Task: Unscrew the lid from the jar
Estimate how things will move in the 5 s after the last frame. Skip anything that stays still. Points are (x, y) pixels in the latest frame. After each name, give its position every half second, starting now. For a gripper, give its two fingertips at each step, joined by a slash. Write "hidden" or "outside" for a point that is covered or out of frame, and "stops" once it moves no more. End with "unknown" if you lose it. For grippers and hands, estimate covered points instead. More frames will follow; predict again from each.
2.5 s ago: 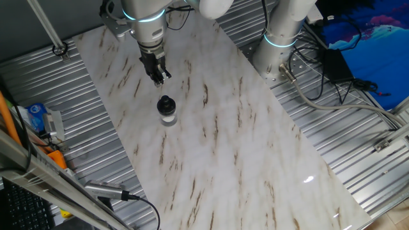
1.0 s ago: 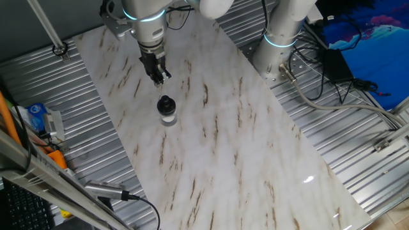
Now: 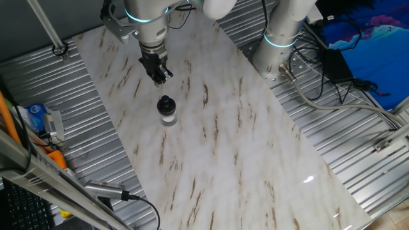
gripper: (158, 85)/(158, 85) (159, 85)/(159, 85) (158, 85)/(158, 85) (158, 85)/(158, 85) (159, 84)/(159, 84) (168, 82)/(167, 82) (172, 88)/(167, 86) (177, 96)/(158, 89) (178, 99)/(153, 89) (178, 101)/(153, 92) (179, 104)/(153, 94)

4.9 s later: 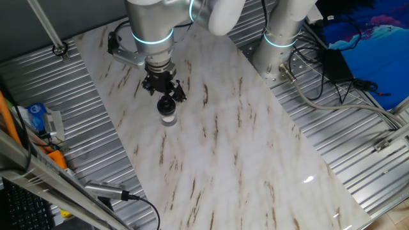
gripper: (178, 104)/(153, 94) (178, 105)/(153, 96) (179, 107)/(154, 97) (177, 108)/(158, 101) stops

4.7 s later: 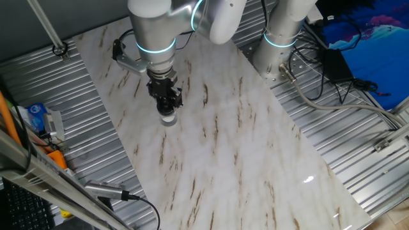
gripper: (175, 109)/(160, 102) (175, 108)/(160, 102) (176, 107)/(159, 103) (176, 106)/(159, 103) (176, 105)/(159, 104) (176, 104)/(159, 104) (176, 103)/(159, 105) (176, 103)/(159, 105) stops

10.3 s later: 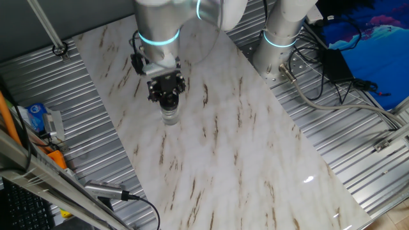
black jar lid: (169, 102) (169, 105) (169, 107) (170, 108) (171, 109) stops
gripper: (177, 98)/(160, 104) (177, 101)/(160, 106) (177, 104)/(160, 108) stops

